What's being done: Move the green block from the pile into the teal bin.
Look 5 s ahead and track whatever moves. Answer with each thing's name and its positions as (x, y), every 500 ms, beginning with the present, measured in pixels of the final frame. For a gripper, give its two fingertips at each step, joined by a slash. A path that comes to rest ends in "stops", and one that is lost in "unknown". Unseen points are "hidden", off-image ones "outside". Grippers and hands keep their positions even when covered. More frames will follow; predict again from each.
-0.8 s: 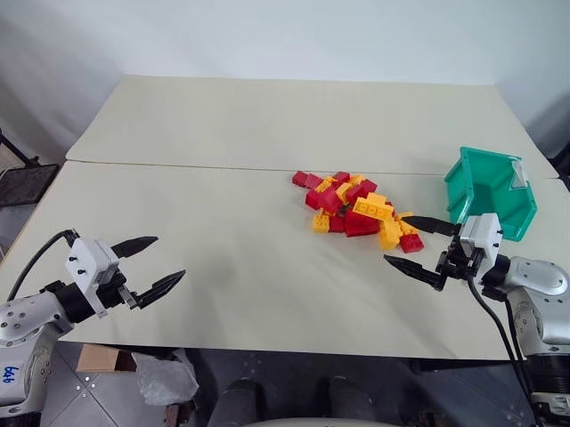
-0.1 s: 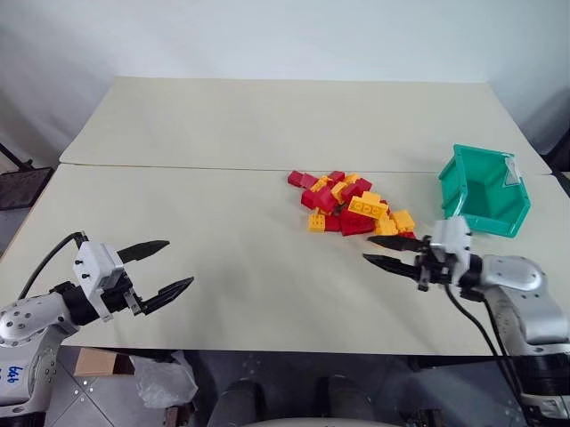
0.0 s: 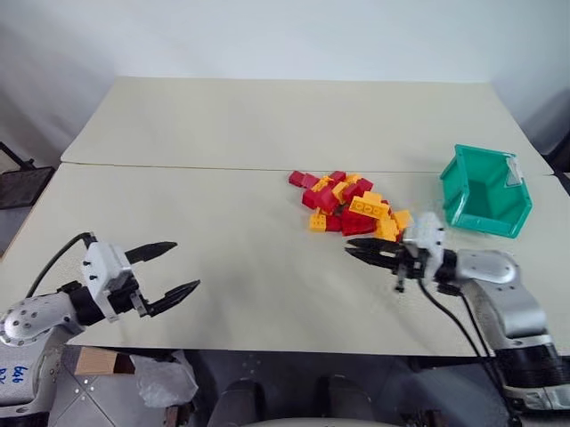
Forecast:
green block: hidden hidden (353, 203) (353, 203) (355, 203) (357, 204) (371, 198) (405, 183) (438, 168) (462, 175) (479, 196)
long yellow block: (369, 206) (379, 196) (390, 186) (395, 183) (398, 184) (400, 185) (401, 185) (402, 185) (403, 184) (400, 183) (395, 182)
long red block: (358, 223) (357, 223) (356, 223) (352, 226) (344, 237) (337, 247) (334, 251) (335, 251) (336, 251) (333, 250) (330, 249)
left gripper: (177, 244)/(200, 280) (207, 225)/(229, 262) (237, 207)/(258, 243) (244, 205)/(264, 241) (235, 209)/(255, 245) (226, 213)/(246, 249) (229, 210)/(249, 247) (242, 205)/(261, 243) (256, 200)/(273, 240) (267, 196)/(284, 236) (278, 192)/(293, 233)
right gripper: (346, 241)/(345, 248) (360, 219)/(359, 224) (374, 197)/(373, 201) (382, 199)/(378, 204) (403, 204)/(393, 216) (424, 209)/(408, 228) (417, 186)/(393, 219) (434, 172)/(411, 198) (451, 158)/(428, 177) (466, 158)/(450, 169) (480, 167)/(475, 172)

